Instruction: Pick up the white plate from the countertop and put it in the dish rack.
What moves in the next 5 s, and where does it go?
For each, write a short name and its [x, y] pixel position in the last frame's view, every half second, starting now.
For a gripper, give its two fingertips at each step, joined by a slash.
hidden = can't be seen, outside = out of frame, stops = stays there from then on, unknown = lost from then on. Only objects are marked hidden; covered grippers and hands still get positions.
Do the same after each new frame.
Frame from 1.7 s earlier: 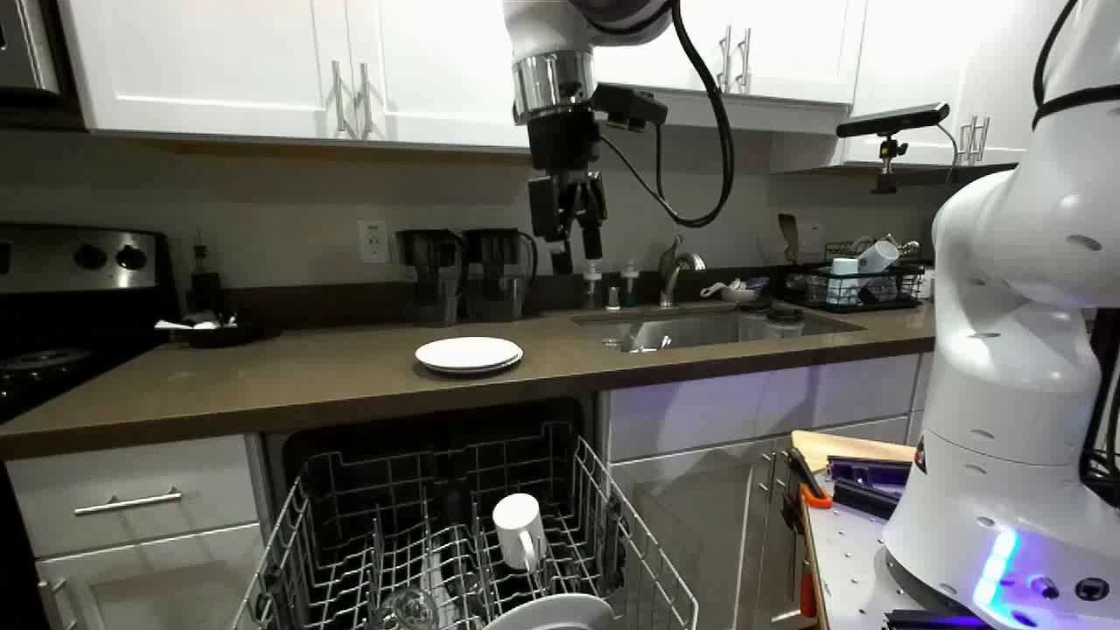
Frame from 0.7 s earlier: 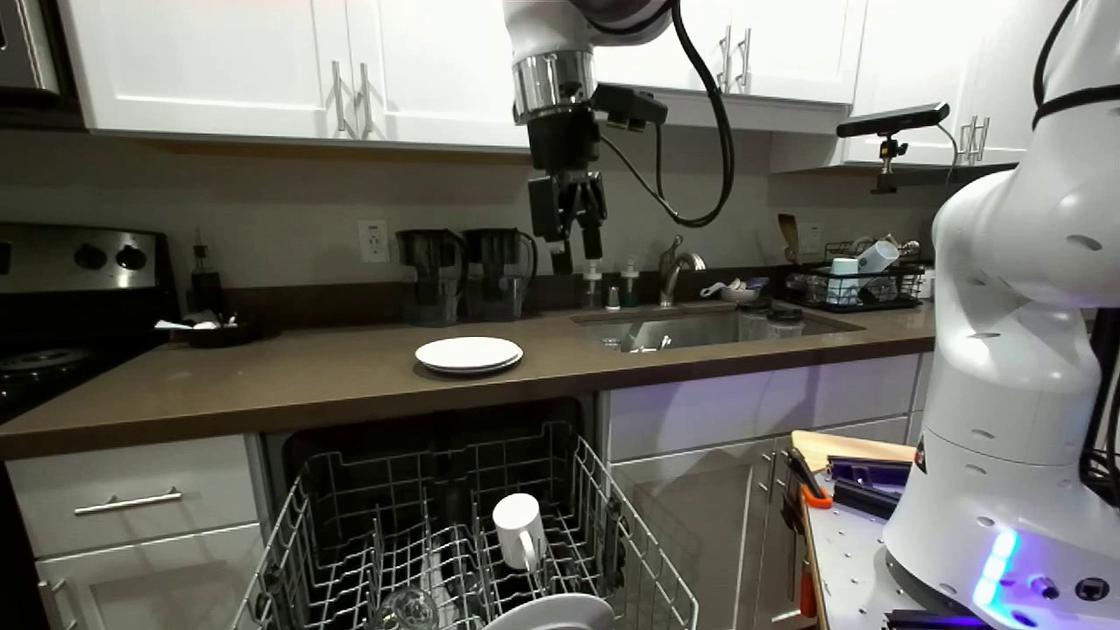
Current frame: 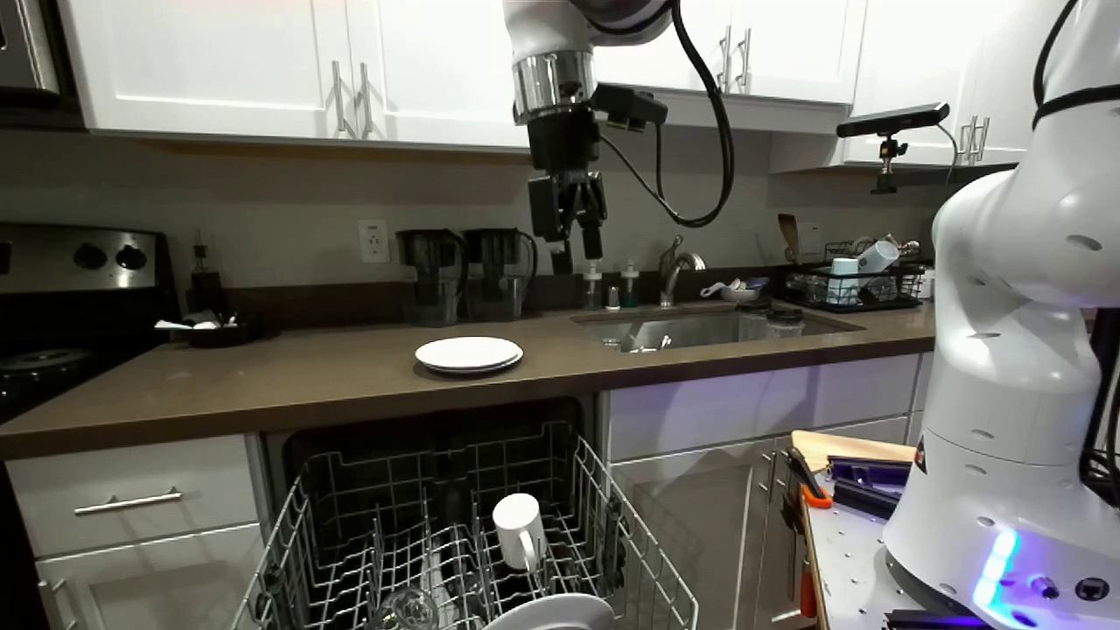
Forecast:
gripper: [594, 259]/[565, 274] [594, 259]/[565, 275] [567, 254]/[540, 274] [536, 250]/[513, 273] [508, 274]/[490, 304] [475, 289]/[460, 327] [470, 290]/[454, 328] [469, 306]/[452, 346] [462, 318]/[446, 354] [455, 320]/[438, 355] [450, 317]/[431, 357]

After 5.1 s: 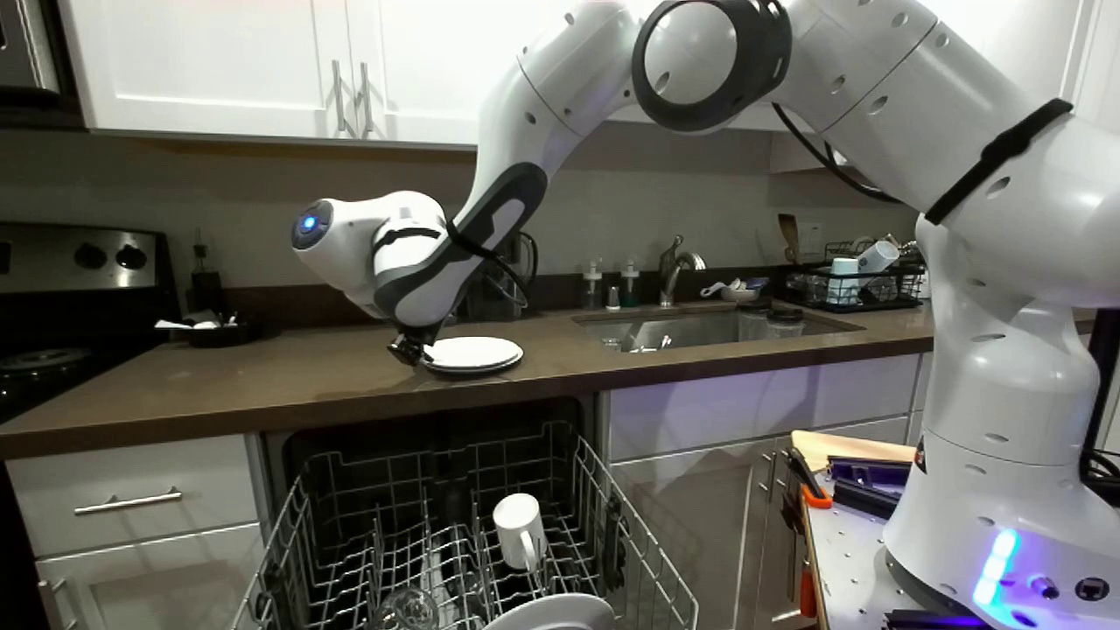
gripper: [449, 316]/[430, 357] [445, 323]/[427, 361] [443, 326]/[424, 367] [446, 338]/[432, 369] [445, 353]/[439, 368] stops

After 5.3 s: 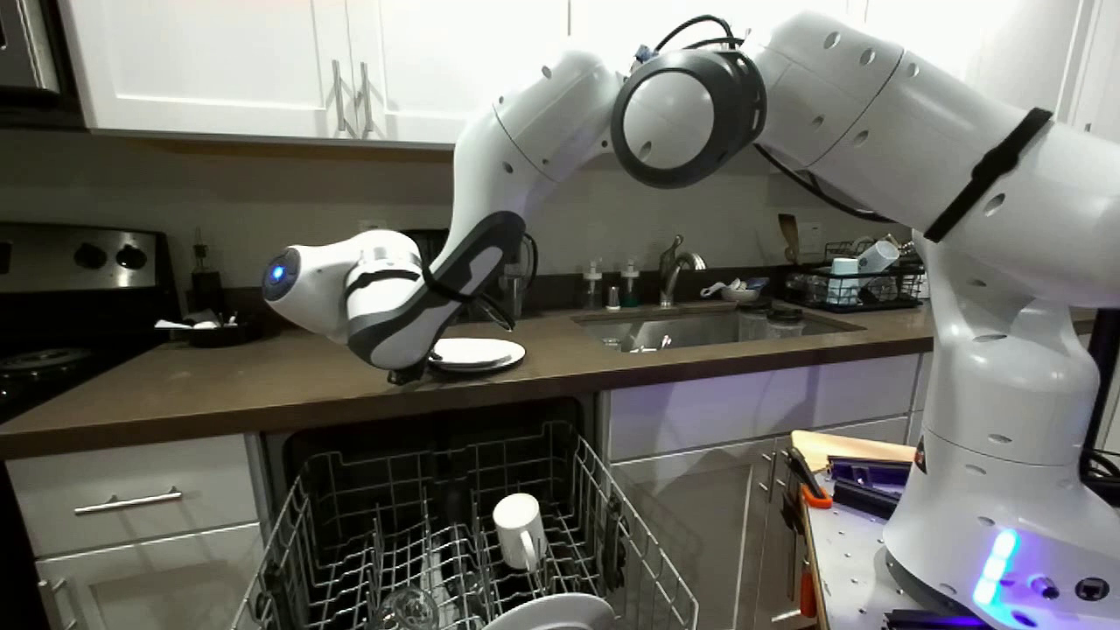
white plate: [462, 352] [464, 345] [462, 331] [457, 339] [451, 347] [436, 365] [422, 378] [405, 396] [412, 409] [421, 420] [431, 413]
gripper: [437, 358]/[435, 365] [438, 348]/[437, 352] [430, 336]/[429, 339] [419, 335]/[418, 339] [416, 351]/[415, 355] [400, 371]/[399, 375] [382, 382]/[381, 386] [363, 391]/[361, 396] [384, 400]/[383, 405] [390, 417]/[389, 421] [408, 403]/[407, 407]

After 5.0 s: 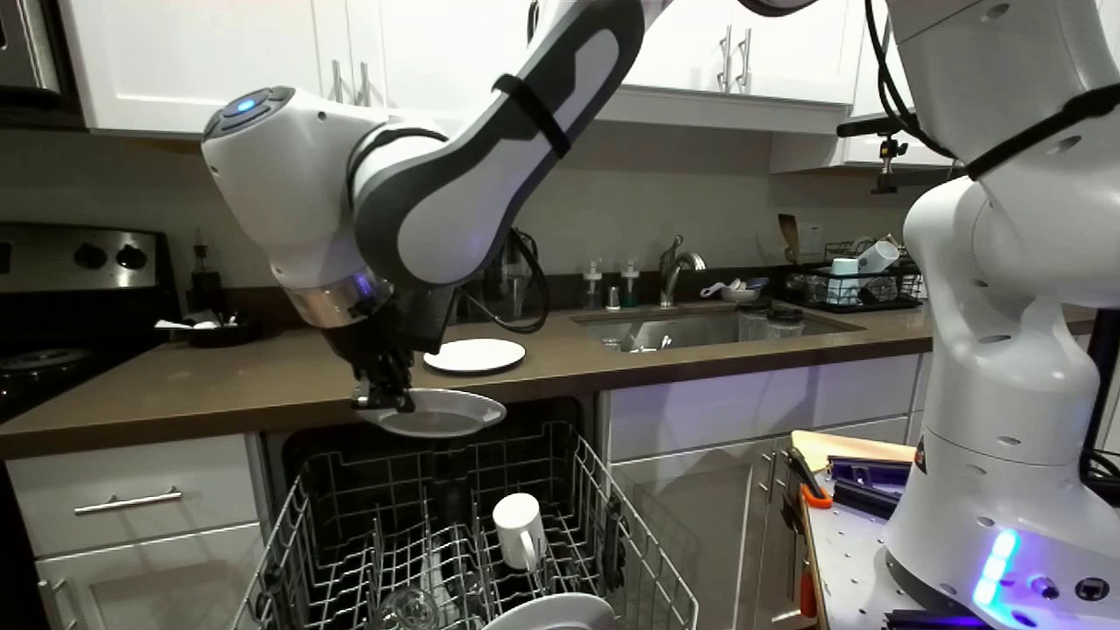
white plate: [431, 413] [425, 451] [425, 477] [430, 482] [413, 487] [398, 502] [387, 514] [390, 519] [398, 528] [397, 537] [390, 545]
gripper: [408, 403]/[407, 407] [408, 439]/[407, 443] [418, 462]/[417, 466] [432, 463]/[432, 466] [411, 460]/[411, 462] [396, 477]/[395, 479] [375, 493]/[374, 495] [378, 498]/[377, 501] [385, 508]/[384, 510] [386, 518]/[385, 521] [386, 515]/[383, 522]

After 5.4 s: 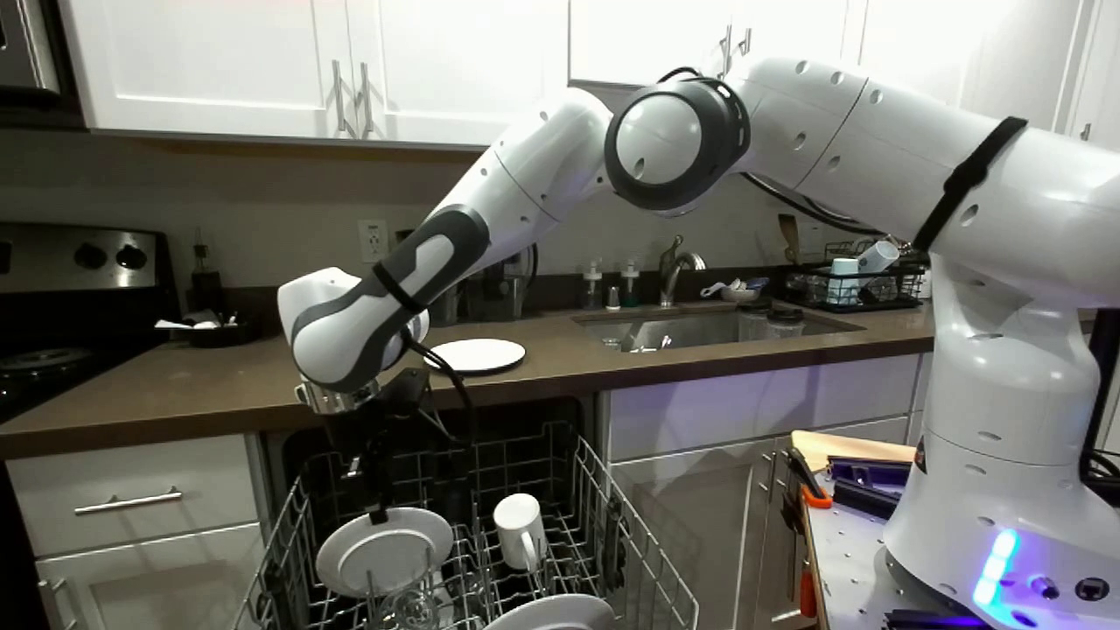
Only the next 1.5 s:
gripper: [390, 499]/[382, 520] [382, 479]/[368, 516] [368, 463]/[352, 501] [371, 437]/[355, 479]

